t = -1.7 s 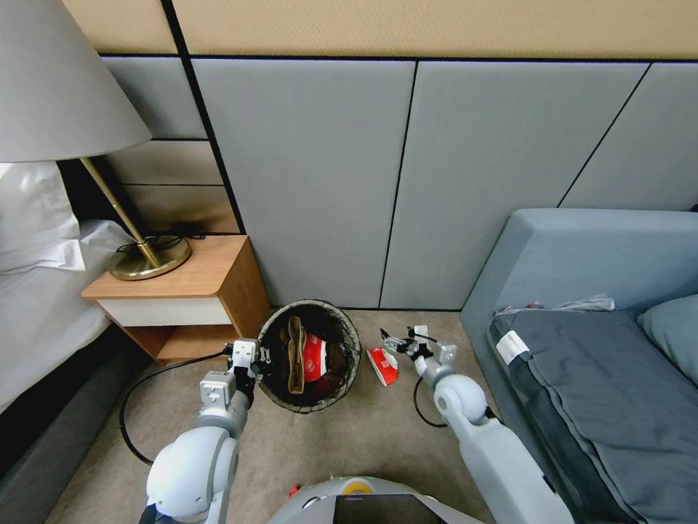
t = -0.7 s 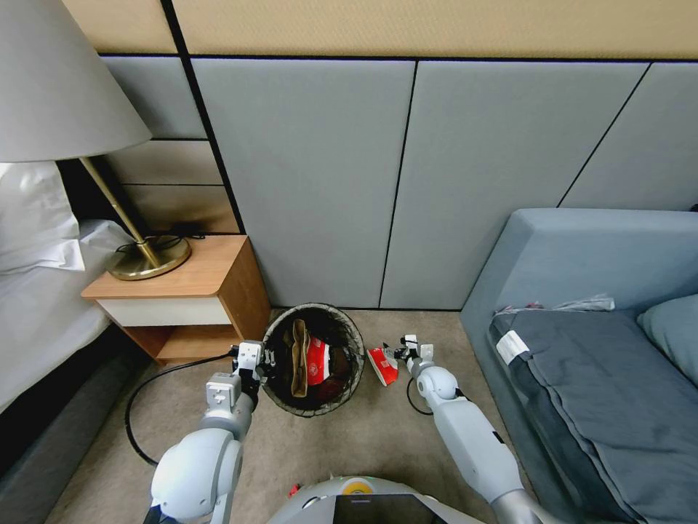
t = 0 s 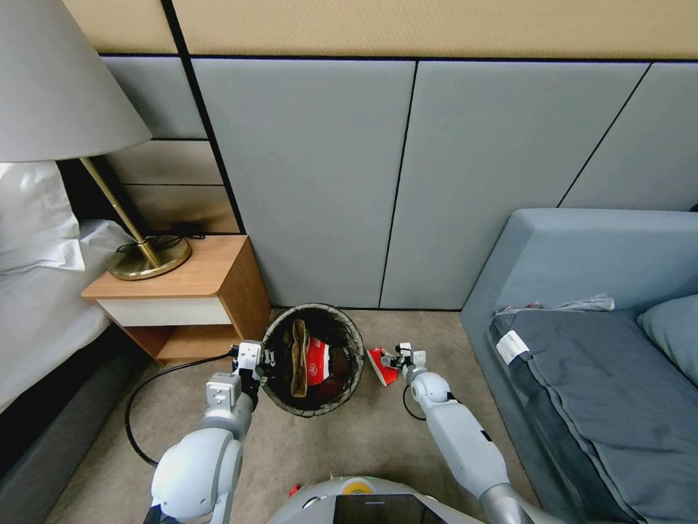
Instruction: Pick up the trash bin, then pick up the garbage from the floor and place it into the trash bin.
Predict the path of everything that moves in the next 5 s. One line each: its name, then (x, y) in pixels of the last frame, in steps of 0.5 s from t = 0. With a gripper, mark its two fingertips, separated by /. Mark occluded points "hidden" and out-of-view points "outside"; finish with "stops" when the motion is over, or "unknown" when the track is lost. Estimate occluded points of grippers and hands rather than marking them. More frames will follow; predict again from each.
crushed red paper cup: (383, 366) (383, 366) (384, 366) (388, 363) (396, 354) (406, 343) (428, 317) (423, 290) (381, 296) (330, 322) (328, 341)
robot's right gripper: (404, 352)/(380, 354) (406, 359)/(382, 362) (406, 360)/(384, 363) (400, 360)/(390, 361) (396, 361)/(396, 361) (407, 344)/(407, 344) (441, 316)/(441, 316) (436, 288)/(436, 288) (394, 282)/(393, 282) (342, 318)/(341, 318) (335, 335)/(335, 335)

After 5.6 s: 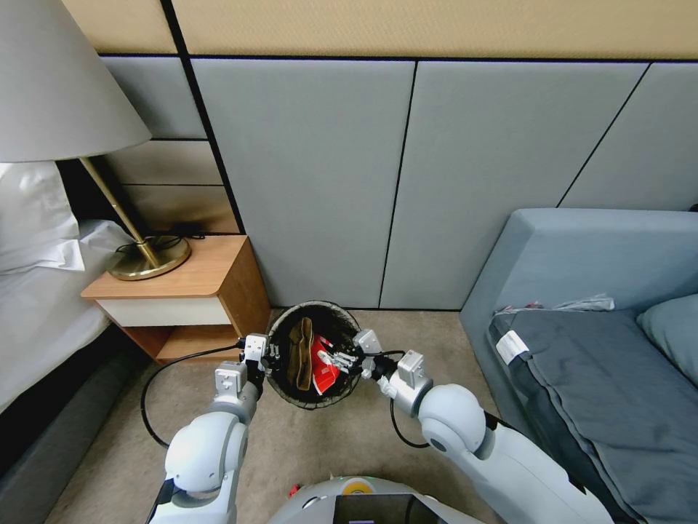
gold and silver snack wrapper: hidden hidden hidden hidden hidden (382, 366) (404, 372) (422, 377) stops
robot's right gripper: (341, 333)/(321, 348) (372, 295)/(336, 317) (435, 274)/(394, 285) (467, 305)/(426, 311) (480, 331)/(437, 334) (479, 327)/(436, 330) (481, 327)/(439, 330) (461, 338)/(427, 337) (451, 354)/(423, 352) (437, 361)/(411, 358) (431, 366)/(406, 364)

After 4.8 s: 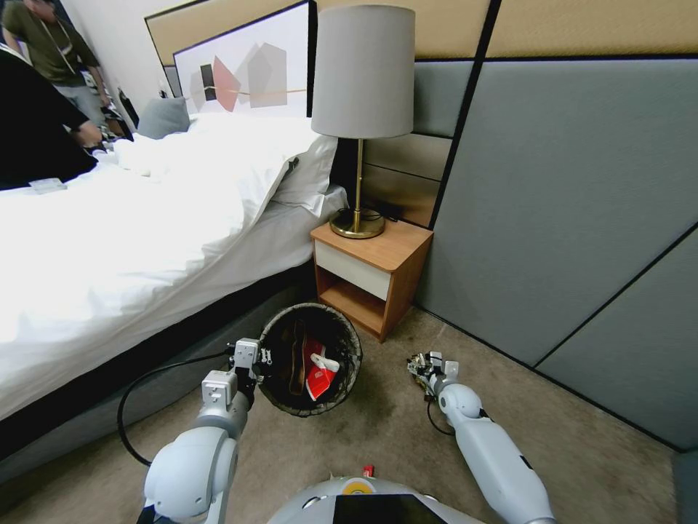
gold and silver snack wrapper: (422, 377) (422, 377) (422, 377) (424, 376) (428, 376) (441, 366) (458, 312) (444, 275) (379, 280) (330, 313) (319, 330)
robot's right gripper: (432, 363)/(407, 360) (431, 371)/(406, 368) (436, 378)/(410, 375) (434, 381)/(413, 378) (429, 383)/(422, 382) (430, 376)/(429, 376) (452, 318)/(452, 318) (428, 288)/(428, 288) (364, 304)/(364, 304) (316, 342)/(315, 342) (294, 354)/(294, 354)

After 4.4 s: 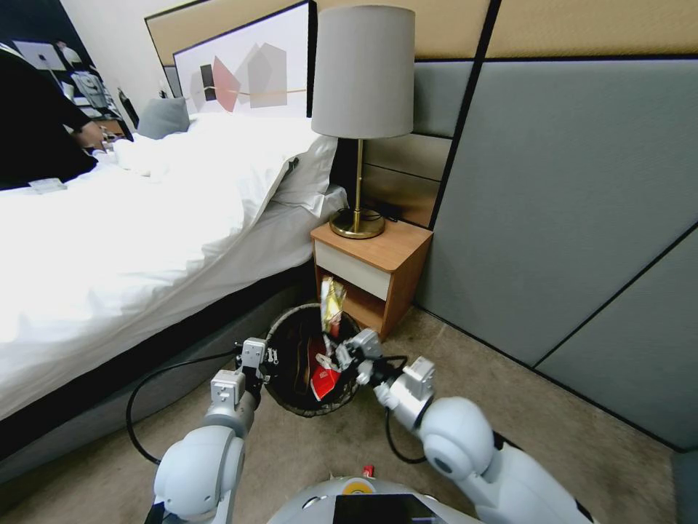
gold and silver snack wrapper: (332, 310) (321, 327) (311, 344) (301, 360) (300, 362) (298, 364) stops
plastic bottle with green label: hidden hidden hidden hidden hidden hidden hidden hidden (370, 379) (381, 380) (395, 382)
robot's right gripper: (321, 337)/(321, 337) (297, 352)/(297, 352) (302, 353)/(288, 362) (323, 346)/(290, 369) (366, 319)/(329, 339) (452, 295)/(410, 305) (494, 321)/(450, 325) (496, 330)/(452, 332) (495, 331)/(451, 334) (494, 333)/(451, 335) (478, 339)/(440, 340)

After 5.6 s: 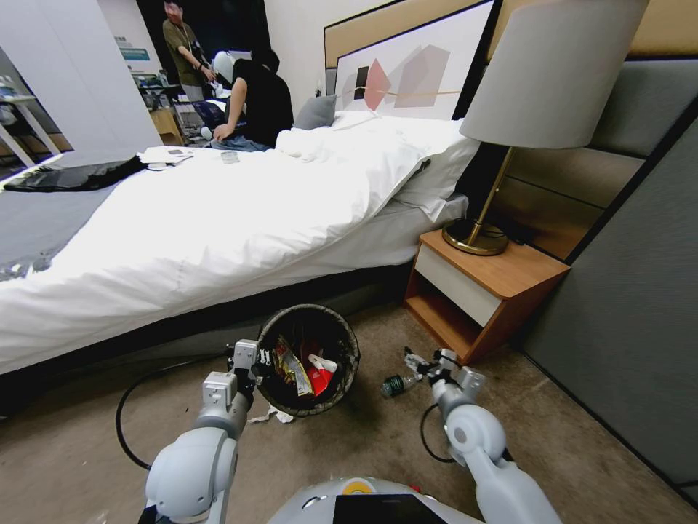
plastic bottle with green label: (400, 383) (400, 383) (400, 383) (400, 383) (400, 383) (400, 383) (401, 383) (401, 386) (401, 388) (404, 375) (412, 337)
robot's right gripper: (433, 358)/(405, 348) (416, 373)/(392, 356) (410, 375)/(389, 355) (407, 382)/(387, 360) (409, 385)/(390, 364) (412, 386)/(393, 366) (414, 389)/(394, 369) (414, 393)/(394, 373) (409, 393)/(393, 377) (403, 386)/(396, 380) (427, 343)/(421, 339)

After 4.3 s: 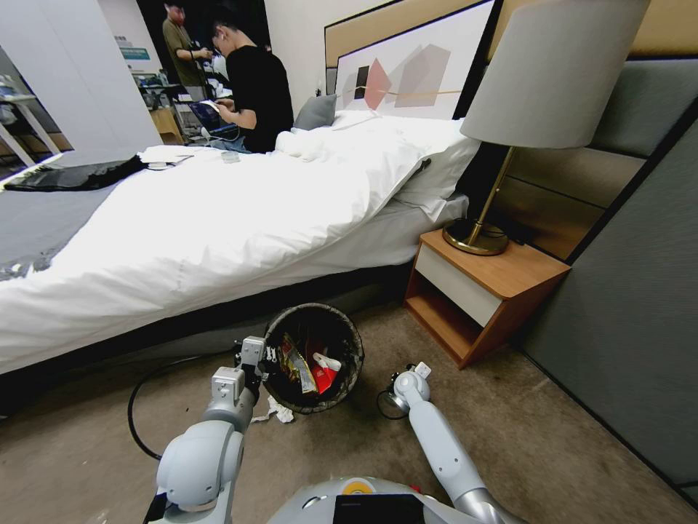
plastic bottle with green label: (401, 390) (409, 352) (416, 315) (412, 289) (360, 310) (316, 332) (312, 347) (309, 357) (307, 360) (305, 364) (303, 367)
robot's right gripper: (406, 389)/(395, 379) (411, 369)/(406, 364) (447, 310)/(440, 307) (417, 280)/(409, 280) (346, 292)/(338, 296) (311, 333)/(302, 339) (313, 342)/(303, 349) (328, 333)/(298, 354) (349, 314)/(312, 335) (403, 287)/(365, 296) (516, 296)/(467, 297)

